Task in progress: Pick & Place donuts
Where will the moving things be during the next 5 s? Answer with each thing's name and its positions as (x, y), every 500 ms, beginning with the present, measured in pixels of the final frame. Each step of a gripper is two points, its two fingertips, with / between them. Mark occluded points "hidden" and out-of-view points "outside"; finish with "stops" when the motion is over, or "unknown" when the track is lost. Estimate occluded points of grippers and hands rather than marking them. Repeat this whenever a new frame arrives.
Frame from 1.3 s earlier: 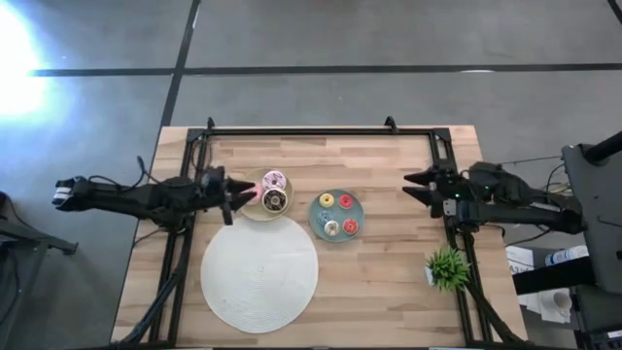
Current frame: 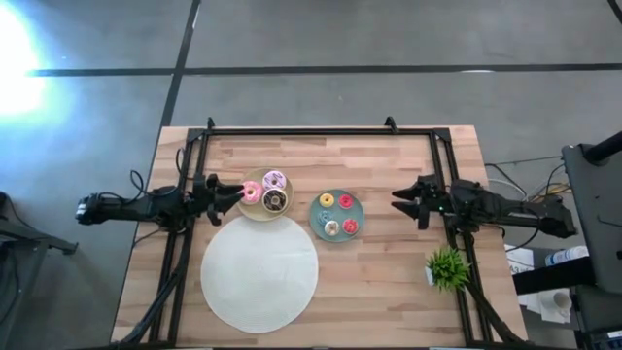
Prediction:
robot's left gripper: (244, 190)/(246, 196) (243, 187)/(244, 193) (243, 188)/(244, 193) (243, 187)/(245, 196) (246, 201)/(246, 211) stops
robot's right gripper: (391, 203)/(392, 194) (395, 210)/(392, 200) (395, 212)/(392, 202) (395, 212)/(392, 202) (395, 212)/(392, 202) (394, 212)/(391, 202) (395, 211)/(392, 199) (398, 225)/(394, 209) stops

